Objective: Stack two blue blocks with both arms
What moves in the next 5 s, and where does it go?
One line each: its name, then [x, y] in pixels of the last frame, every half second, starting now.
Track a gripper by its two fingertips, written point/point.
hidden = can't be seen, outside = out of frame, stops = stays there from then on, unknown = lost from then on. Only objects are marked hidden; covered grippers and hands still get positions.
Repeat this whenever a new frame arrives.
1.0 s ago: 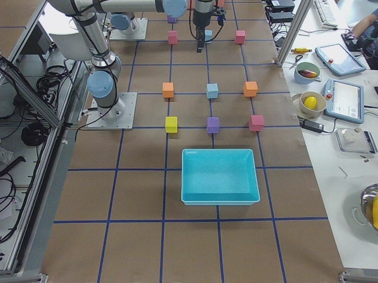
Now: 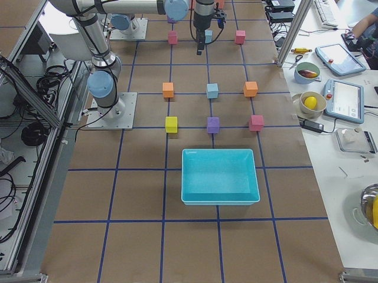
light blue block: [212, 91] [212, 91] [212, 91] [212, 91] [212, 91] [214, 86] [222, 74] [222, 67] [220, 61] stops
left gripper: [199, 55]/[199, 50] [209, 69]/[208, 63] [217, 82]/[217, 75] [216, 87]/[215, 80] [215, 93]/[214, 85] [216, 91]/[216, 84] [223, 77]/[222, 71] [223, 69]/[223, 64] [221, 64]/[220, 59] stops
right gripper: outside outside [209, 23]/[209, 19] [209, 29]/[209, 24] [209, 34]/[209, 30] [209, 38]/[209, 34] [209, 38]/[209, 34] [209, 37]/[209, 33] [209, 35]/[209, 32] [211, 32]/[211, 28] [216, 26]/[216, 22]

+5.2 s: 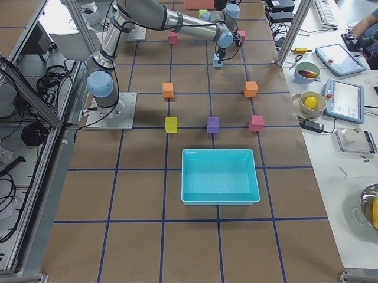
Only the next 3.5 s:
left gripper: [220, 63]/[219, 57] [226, 60]/[225, 54] [217, 58]/[217, 52] [207, 56]/[207, 51] [201, 55]/[201, 49] [199, 53]/[199, 48] stops
right gripper: [217, 24]/[217, 20] [222, 31]/[222, 26] [222, 40]/[221, 35] [220, 49]/[220, 44] [220, 54]/[219, 50] outside outside outside

